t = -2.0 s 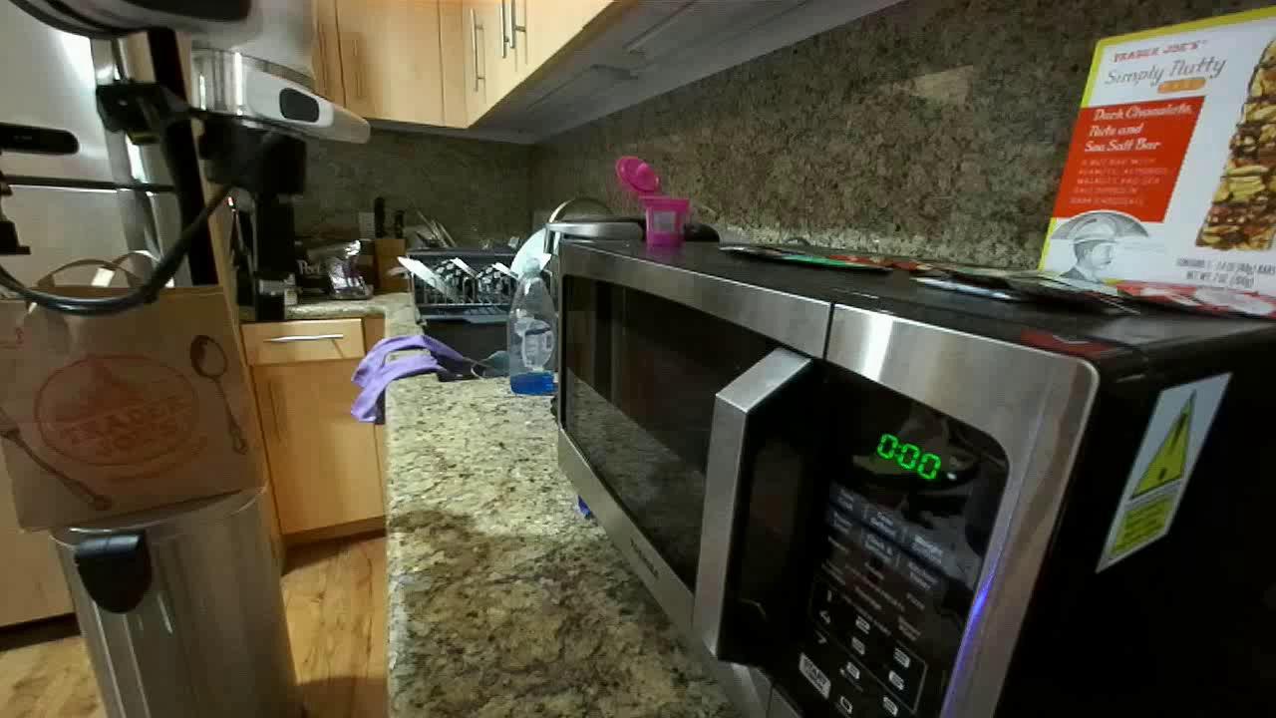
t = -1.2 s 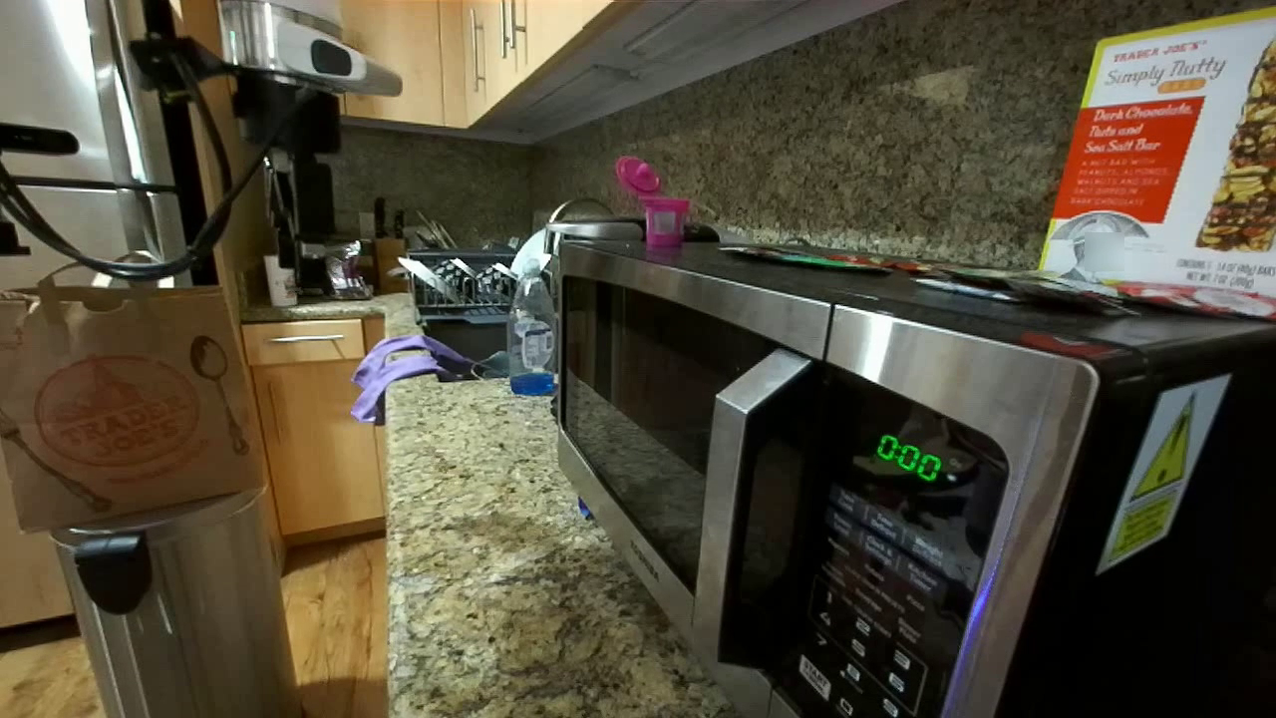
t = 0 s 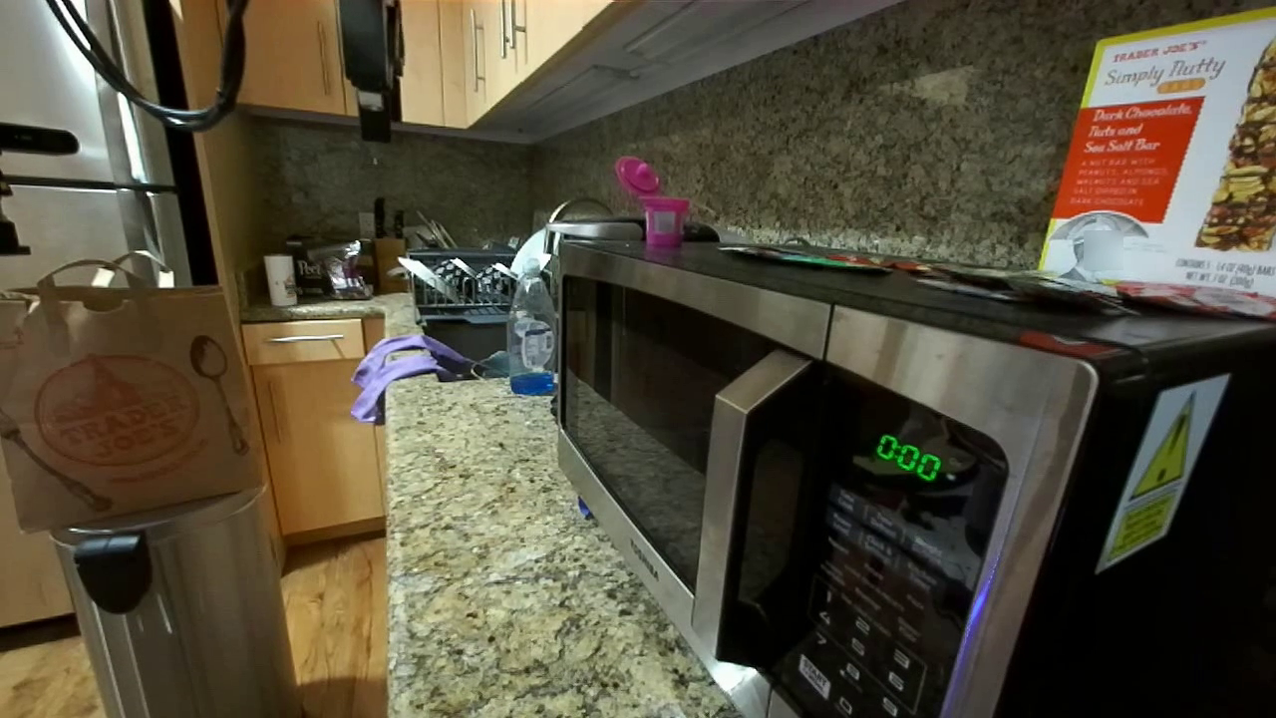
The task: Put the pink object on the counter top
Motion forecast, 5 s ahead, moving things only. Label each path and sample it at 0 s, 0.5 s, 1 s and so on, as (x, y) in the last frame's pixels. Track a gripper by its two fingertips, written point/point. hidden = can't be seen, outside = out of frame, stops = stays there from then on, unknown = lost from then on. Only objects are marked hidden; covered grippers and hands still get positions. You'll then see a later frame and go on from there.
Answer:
gripper: (377, 142)/(391, 124) (405, 127)/(441, 99) (411, 127)/(448, 100) (494, 68)/(526, 70) (532, 117)/(550, 123) (594, 149)/(596, 149) (630, 162)/(625, 158) (636, 169)/(628, 169) (624, 161)/(610, 186) (630, 154)/(614, 181) (667, 104)/(648, 154)

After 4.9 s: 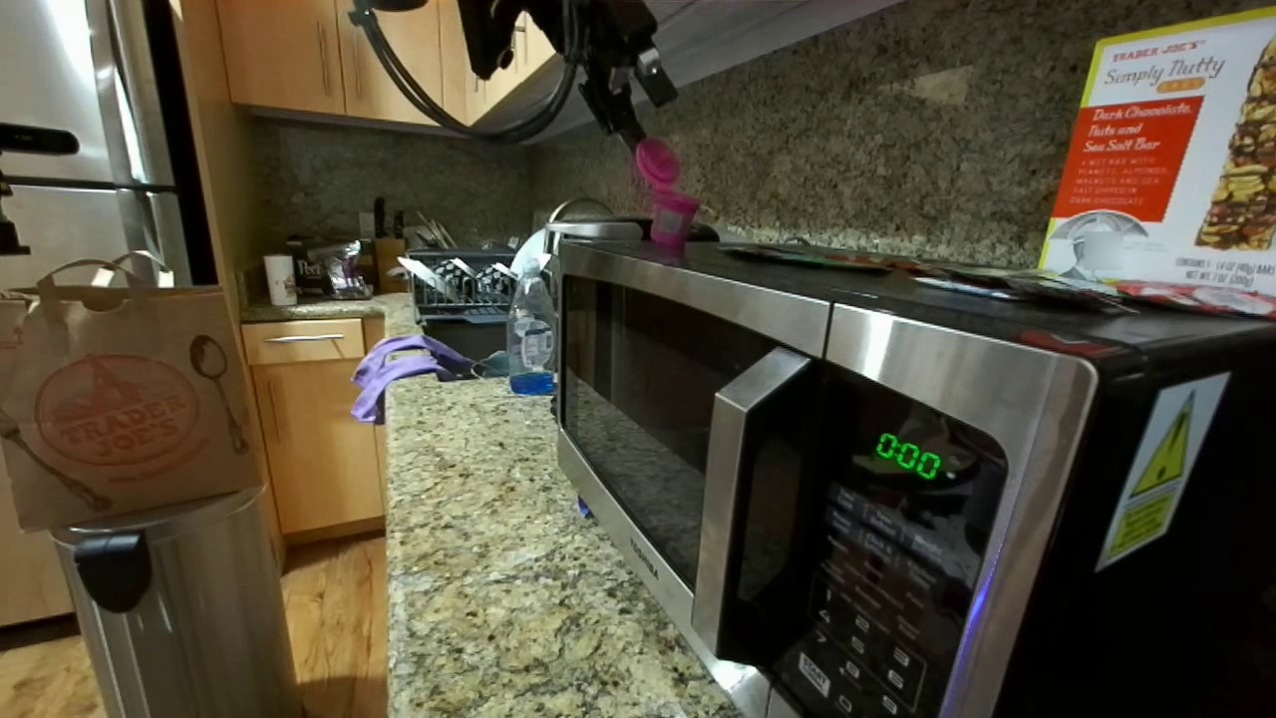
pink cup with hinged lid: (666, 195) (662, 205) (662, 205) (631, 193) (601, 180) (573, 170) (557, 173) (542, 196) (528, 222) (517, 235) (514, 253)
gripper: (668, 105)/(650, 155) (657, 131)/(634, 173) (666, 155)/(647, 183) (665, 171)/(659, 179) (659, 163)/(654, 170) (564, 133)/(558, 139) (563, 138)/(556, 144) (562, 153)/(556, 159) (533, 200)/(526, 206) (525, 210)/(517, 215) (521, 228)/(513, 232)

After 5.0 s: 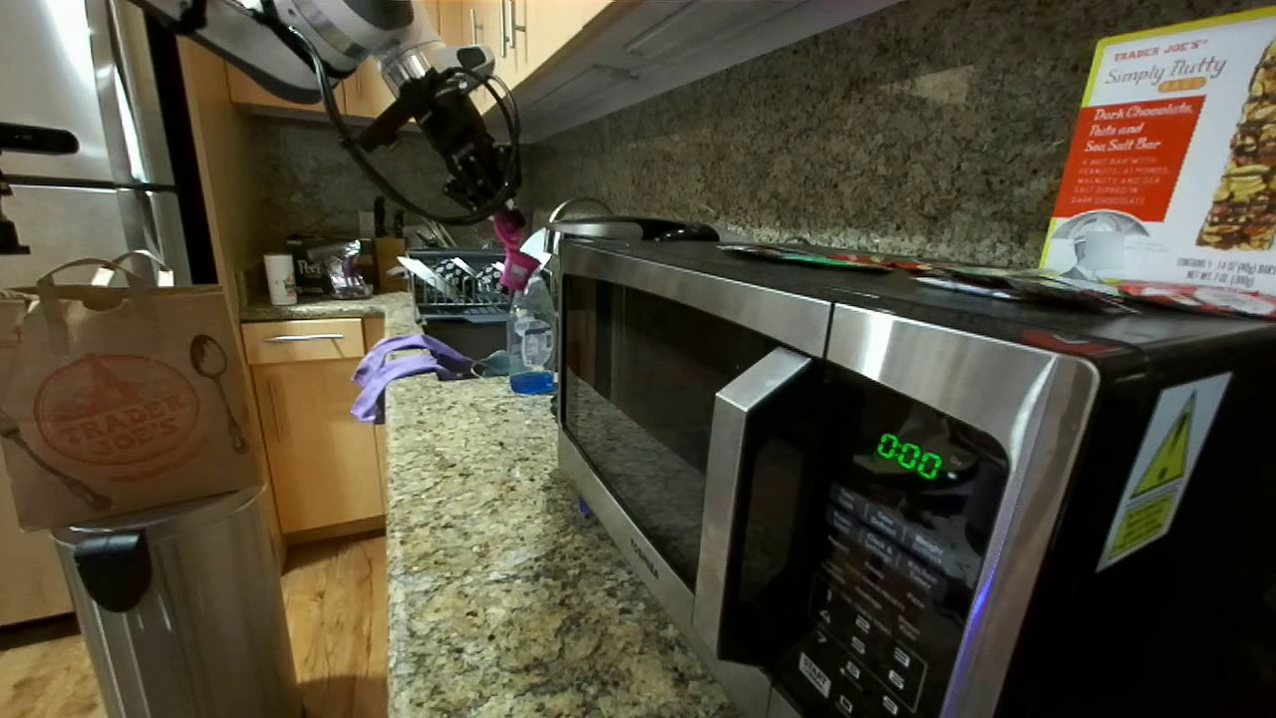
pink cup with hinged lid: (514, 253) (464, 350) (469, 376) (479, 397) (486, 398) (492, 395) (490, 395) (483, 395) stops
gripper: (521, 228)/(513, 232) (475, 324)/(467, 326) (470, 339)/(463, 340) (487, 366)/(481, 370) (493, 395)/(487, 398) (494, 378)/(489, 380) (492, 378)/(487, 379) (482, 382)/(477, 383) (487, 374)/(481, 374) (488, 367)/(478, 366) (488, 365)/(465, 364)

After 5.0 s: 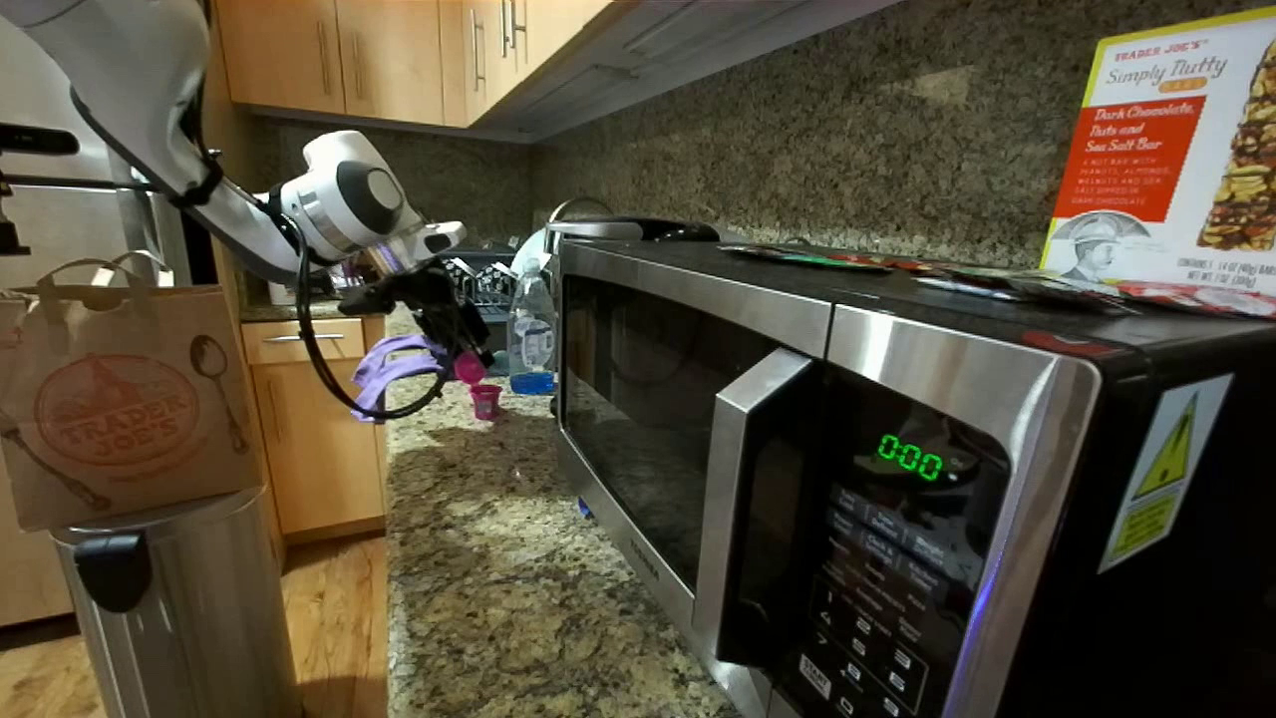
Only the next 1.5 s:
gripper: (488, 365)/(465, 364) (451, 342)/(420, 345) (391, 359)/(356, 366) (388, 366)/(342, 367)

